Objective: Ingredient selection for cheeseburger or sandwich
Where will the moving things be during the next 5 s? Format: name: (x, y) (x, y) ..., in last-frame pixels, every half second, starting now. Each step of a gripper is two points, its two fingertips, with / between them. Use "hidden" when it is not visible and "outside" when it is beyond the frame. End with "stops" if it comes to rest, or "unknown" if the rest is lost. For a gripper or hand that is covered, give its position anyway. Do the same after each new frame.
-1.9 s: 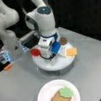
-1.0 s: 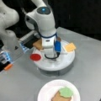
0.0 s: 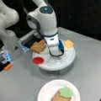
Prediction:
red tomato slice: (38, 61) (40, 62) (41, 63) stops
yellow cheese slice: (68, 44) (66, 43) (65, 42) stops
brown bread slice: (38, 48) (37, 49) (36, 51) stops
gripper: (55, 56)/(53, 48) (56, 56)/(52, 49) (58, 56)/(52, 50) (59, 56)/(52, 50) (59, 56)/(52, 50) (58, 53)/(51, 47) (55, 54)/(51, 46) (52, 53)/(52, 44) (48, 50)/(53, 41) (42, 52)/(50, 43) (38, 53)/(47, 42)

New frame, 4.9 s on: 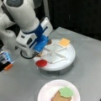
gripper: (38, 53)/(47, 42) (37, 54)/(46, 42) (35, 58)/(42, 46) (32, 61)/(40, 48) (32, 63)/(38, 50) (31, 64)/(36, 51) (32, 68)/(36, 55) (33, 69)/(37, 57) (34, 69)/(38, 57) (35, 68)/(38, 57) (35, 68)/(39, 57)

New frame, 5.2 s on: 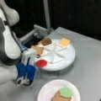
red tomato slice: (42, 63) (42, 63) (42, 63) (42, 63) (42, 63) (42, 63) (42, 63) (41, 63) (43, 64) (48, 67) (52, 70)
gripper: (36, 68)/(39, 57) (36, 68)/(39, 57) (37, 68)/(40, 57) (38, 68)/(41, 57) (38, 67)/(41, 58) (39, 64)/(40, 61) (39, 63)/(39, 63) (37, 63)/(37, 62) (38, 64)/(39, 63) (43, 67)/(43, 66) (47, 69)/(47, 68)

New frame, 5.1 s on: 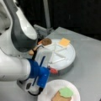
red tomato slice: (53, 71) (62, 81) (67, 91) (70, 94) hidden hidden hidden hidden hidden hidden hidden
gripper: (49, 70)/(49, 69) (58, 82)/(59, 81) (64, 91)/(64, 90) (66, 94)/(66, 93) (63, 94)/(63, 92) (61, 93)/(61, 92) (59, 93)/(60, 92) (59, 93)/(59, 92) (59, 93)/(59, 92) stops

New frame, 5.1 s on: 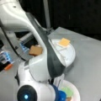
gripper: (59, 94)/(59, 93) (59, 96)/(60, 95) (59, 98)/(60, 93) outside/(62, 88) outside/(62, 87) (55, 99)/(60, 82) (49, 90)/(56, 74) (43, 80)/(51, 65) (41, 74)/(50, 60) (43, 62)/(52, 51) (43, 53)/(52, 43)

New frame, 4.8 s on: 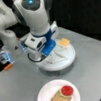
gripper: (43, 56)/(52, 45) (43, 49)/(51, 40) (44, 50)/(51, 41) (44, 51)/(52, 43) (46, 52)/(53, 44) (46, 53)/(53, 45) (46, 54)/(54, 46) (48, 54)/(55, 46) (49, 54)/(56, 47) (49, 55)/(57, 47) (50, 54)/(57, 47)

